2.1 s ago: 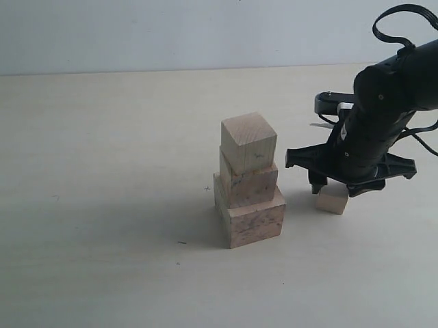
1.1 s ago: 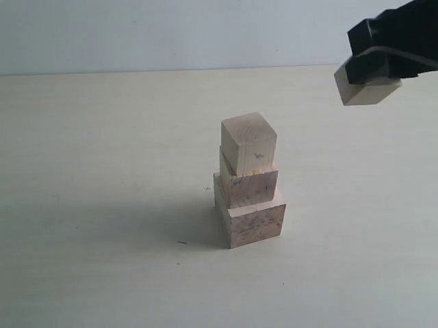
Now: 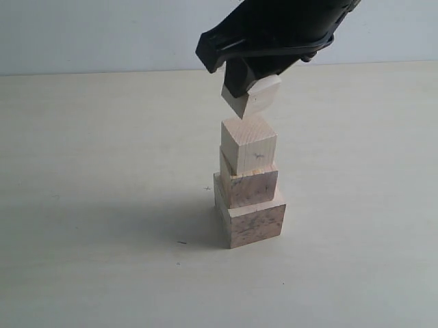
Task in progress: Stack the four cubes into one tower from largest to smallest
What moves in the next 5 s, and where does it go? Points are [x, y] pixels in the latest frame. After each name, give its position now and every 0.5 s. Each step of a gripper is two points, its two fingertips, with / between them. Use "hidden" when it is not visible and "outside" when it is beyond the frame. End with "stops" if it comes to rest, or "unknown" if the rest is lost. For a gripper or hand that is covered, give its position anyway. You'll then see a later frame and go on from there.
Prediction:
smallest pale wooden cube: [251, 92] [249, 102] [250, 110] [251, 114] [250, 113] [253, 107] [252, 109] [250, 113] [249, 116] stops
robot's right gripper: [231, 90]/[265, 74] [229, 107]/[261, 90] [232, 113]/[264, 95] [232, 115]/[264, 97] [229, 116]/[261, 100] [233, 99]/[271, 89] [228, 108]/[265, 98] [228, 109]/[264, 98] stops

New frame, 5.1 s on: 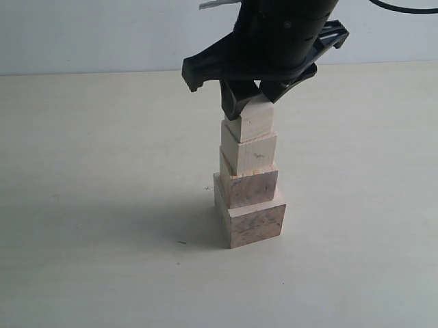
robot's right gripper: [227, 113]/[263, 101] [228, 113]/[264, 102] [223, 115]/[268, 100] [224, 114]/[273, 95] [229, 111]/[277, 91] [229, 111]/[277, 91] [219, 106]/[269, 88] [236, 68]/[291, 50] [307, 73]/[323, 67] [304, 98]/[305, 98] [296, 98]/[297, 98]

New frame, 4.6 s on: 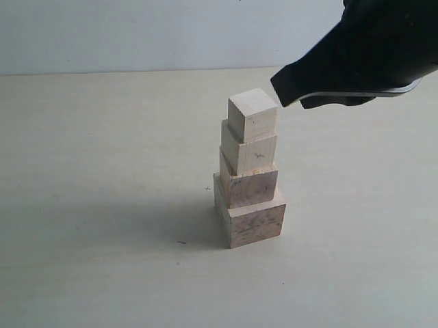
robot's right gripper: [304, 97]/[304, 97] [292, 102]/[292, 102] [280, 127]/[280, 127] [268, 134]/[268, 134] [258, 137]/[258, 137] [250, 130]/[250, 130] [255, 129]/[255, 128] [291, 163]/[291, 163] [285, 171]/[285, 171] [311, 136]/[311, 136] [293, 147]/[294, 147]

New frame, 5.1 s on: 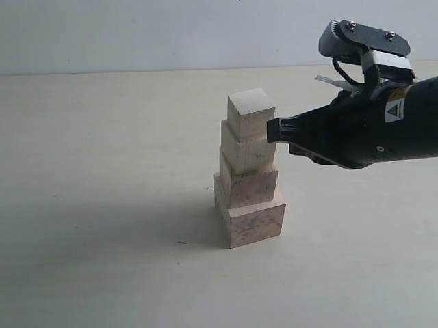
robot's right gripper: [292, 146]/[293, 146] [288, 140]/[288, 140] [278, 144]/[278, 144] [303, 144]/[303, 144] [292, 149]/[292, 149] [284, 163]/[284, 163] [223, 183]/[223, 183] [260, 172]/[260, 171] [354, 167]/[354, 167] [239, 216]/[239, 216] [212, 223]/[212, 223]

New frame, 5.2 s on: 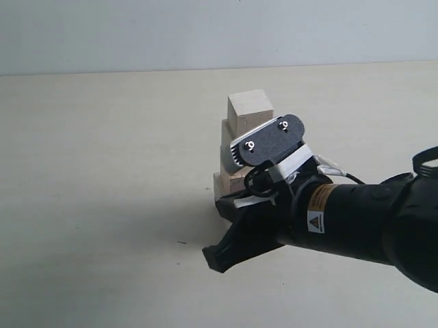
robot's right gripper: [221, 210]/[221, 210] [225, 191]/[225, 191] [229, 210]/[230, 210] [271, 208]/[271, 208] [267, 215]/[308, 195] [326, 148]/[378, 134] [402, 135]/[402, 135] [414, 134]/[414, 134] [413, 109]/[413, 109] [428, 170]/[429, 170] outside

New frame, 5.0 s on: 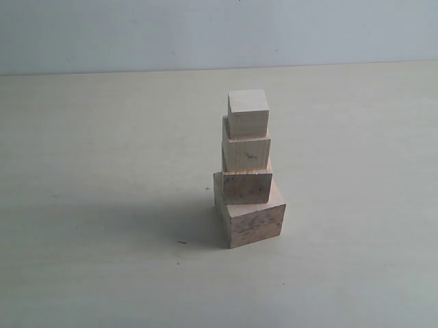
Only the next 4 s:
robot's left gripper: outside outside outside outside [29, 133]/[29, 133] [173, 177]/[173, 178] [220, 179]/[220, 179] [239, 195]/[239, 195] [252, 196]/[252, 196]

